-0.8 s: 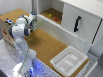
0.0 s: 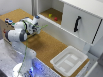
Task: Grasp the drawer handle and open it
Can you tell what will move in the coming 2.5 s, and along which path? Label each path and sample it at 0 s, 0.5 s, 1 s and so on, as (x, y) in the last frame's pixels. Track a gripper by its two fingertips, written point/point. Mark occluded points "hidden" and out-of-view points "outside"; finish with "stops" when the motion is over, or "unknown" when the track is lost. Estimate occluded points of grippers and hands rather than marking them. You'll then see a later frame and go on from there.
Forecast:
wooden drawer with black handle: (26, 30) (29, 32) (32, 34) stops
gripper: (35, 32)/(35, 30) (38, 34)/(38, 32) (40, 35)/(41, 34) (41, 37)/(42, 35) (42, 36)/(44, 31) (43, 29)/(42, 24)

